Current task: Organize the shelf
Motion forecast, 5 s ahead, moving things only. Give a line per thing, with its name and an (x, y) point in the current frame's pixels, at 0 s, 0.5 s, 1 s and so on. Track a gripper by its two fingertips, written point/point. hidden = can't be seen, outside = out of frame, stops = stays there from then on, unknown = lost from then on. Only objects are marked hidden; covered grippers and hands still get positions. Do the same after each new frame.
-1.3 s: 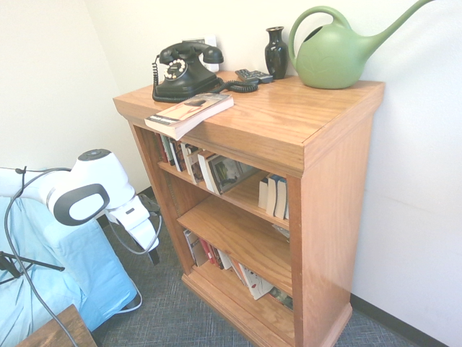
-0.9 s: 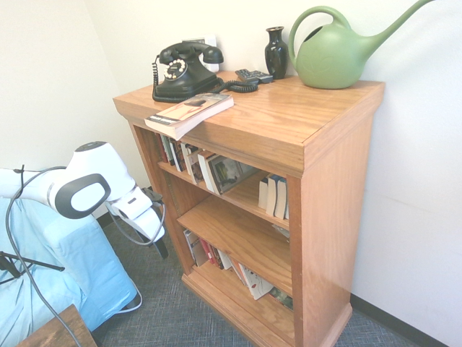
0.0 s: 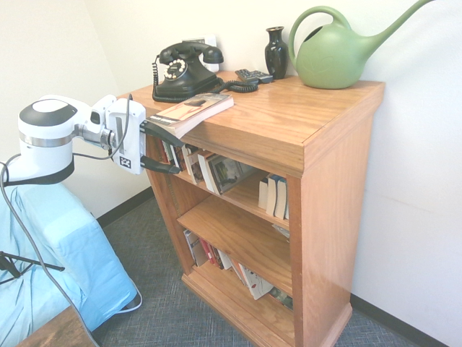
paperback book with bowler hat cover: (190, 113) (191, 112) (192, 111) (193, 110) (193, 110) (193, 110) (192, 109) (172, 110) (159, 148) (167, 187) (190, 202)
gripper: (180, 145)/(177, 169) (169, 124)/(171, 152) (172, 110)/(175, 138) (183, 107)/(185, 134) (184, 108)/(186, 132) (184, 110)/(186, 122) (184, 112)/(184, 116) (164, 105)/(164, 109) (146, 152)/(145, 154) (160, 197)/(159, 198) (185, 211)/(183, 212)

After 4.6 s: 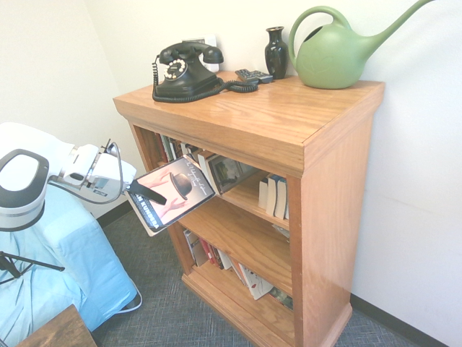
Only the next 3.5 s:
paperback book with bowler hat cover: (170, 194) (195, 205) (202, 197) (209, 189) (215, 184) (221, 181) stops
gripper: (166, 202)/(164, 202) (189, 210)/(187, 210) (202, 199)/(199, 199) (207, 192)/(204, 192) (212, 186)/(209, 185) (219, 181)/(217, 181) (219, 177)/(217, 177) (216, 180)/(207, 180)

